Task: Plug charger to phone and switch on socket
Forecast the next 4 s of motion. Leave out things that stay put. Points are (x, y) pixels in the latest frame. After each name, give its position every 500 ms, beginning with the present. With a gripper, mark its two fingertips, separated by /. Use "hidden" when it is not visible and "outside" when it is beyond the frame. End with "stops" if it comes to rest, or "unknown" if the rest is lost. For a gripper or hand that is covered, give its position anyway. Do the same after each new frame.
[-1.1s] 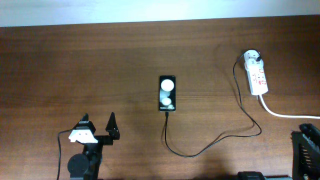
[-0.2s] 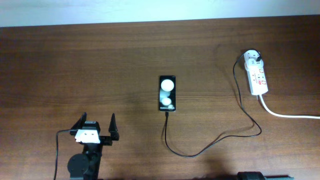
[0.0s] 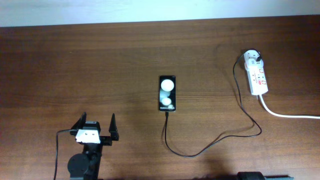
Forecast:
robot's right gripper: outside outside outside (232, 105)/(261, 98) (220, 110)/(244, 106) (220, 110)/(244, 106) (224, 109)/(250, 106) stops

